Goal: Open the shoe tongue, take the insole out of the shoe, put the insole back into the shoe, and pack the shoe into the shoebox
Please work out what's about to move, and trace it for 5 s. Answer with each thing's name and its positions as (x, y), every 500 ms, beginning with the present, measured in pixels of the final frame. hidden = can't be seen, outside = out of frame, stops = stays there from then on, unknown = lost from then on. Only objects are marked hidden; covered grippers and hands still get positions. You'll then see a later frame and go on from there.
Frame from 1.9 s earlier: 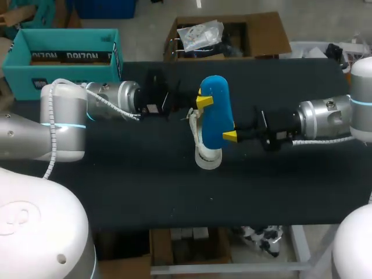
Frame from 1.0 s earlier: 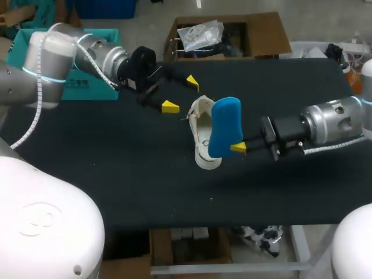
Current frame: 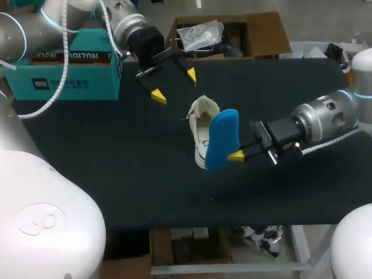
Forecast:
blue and white insole: (223, 139) (223, 146) (221, 146) (221, 146) (221, 146) (221, 146) (221, 146) (220, 144) (219, 142) (214, 131) (211, 128)
robot's left gripper: (179, 87) (175, 90) (173, 89) (173, 89) (173, 89) (173, 89) (173, 89) (173, 89) (172, 89) (156, 103) (154, 118)
robot's right gripper: (232, 156) (231, 161) (230, 160) (229, 160) (229, 160) (229, 160) (229, 160) (229, 160) (228, 157) (223, 150) (220, 145)

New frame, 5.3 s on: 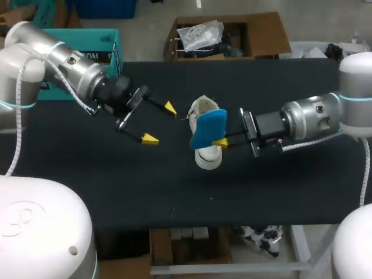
blue and white insole: (209, 129) (205, 125) (203, 124) (204, 124) (205, 125) (205, 125) (203, 126) (205, 125) (208, 123) (207, 125) (207, 127)
robot's left gripper: (163, 124) (173, 129) (179, 129) (188, 128) (192, 128) (195, 127) (193, 125) (197, 124) stops
robot's right gripper: (217, 142) (213, 138) (212, 136) (208, 135) (212, 136) stops

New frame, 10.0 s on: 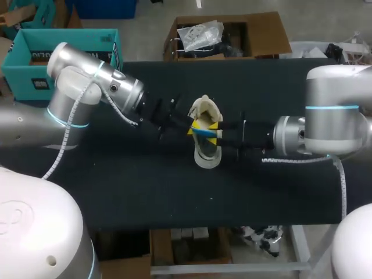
robot's left gripper: (197, 128) (197, 129) (199, 129) (195, 128) (197, 128) (198, 129) (199, 129) (191, 121) (179, 116) (173, 110) (163, 101)
robot's right gripper: (212, 136) (211, 136) (214, 136) (214, 135) (214, 136) (214, 137) (215, 137) (215, 144) (213, 149) (210, 140) (201, 144)

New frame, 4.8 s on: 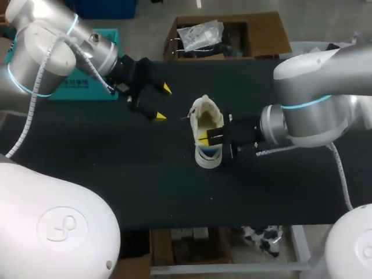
blue and white insole: (207, 133) (206, 133) (205, 133) (205, 133) (205, 133) (205, 133) (205, 133) (205, 133) (203, 130) (185, 114) (145, 79)
white sneaker: (208, 132) (206, 132) (205, 133) (205, 133) (205, 133) (205, 133) (205, 133) (205, 132) (203, 129) (185, 112) (146, 78)
robot's left gripper: (164, 103) (164, 101) (164, 101) (165, 111) (172, 119) (174, 126) (186, 125) (188, 125) (189, 120) (185, 100) (172, 38)
robot's right gripper: (204, 141) (203, 150) (199, 146) (214, 138) (237, 132) (259, 129) (262, 127) (267, 132) (280, 138) (276, 132) (275, 132)

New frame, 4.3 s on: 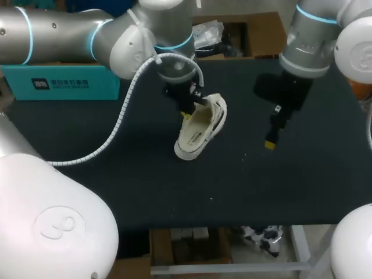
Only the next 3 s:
blue and white insole: (201, 128) (161, 93) (121, 58) (81, 23) (66, 46) (59, 62) (63, 67)
white sneaker: (201, 126) (162, 92) (123, 57) (84, 23) (68, 45) (60, 61) (64, 65)
robot's left gripper: (188, 113) (183, 64) (142, 5) outside (53, 26) (57, 41) (63, 49)

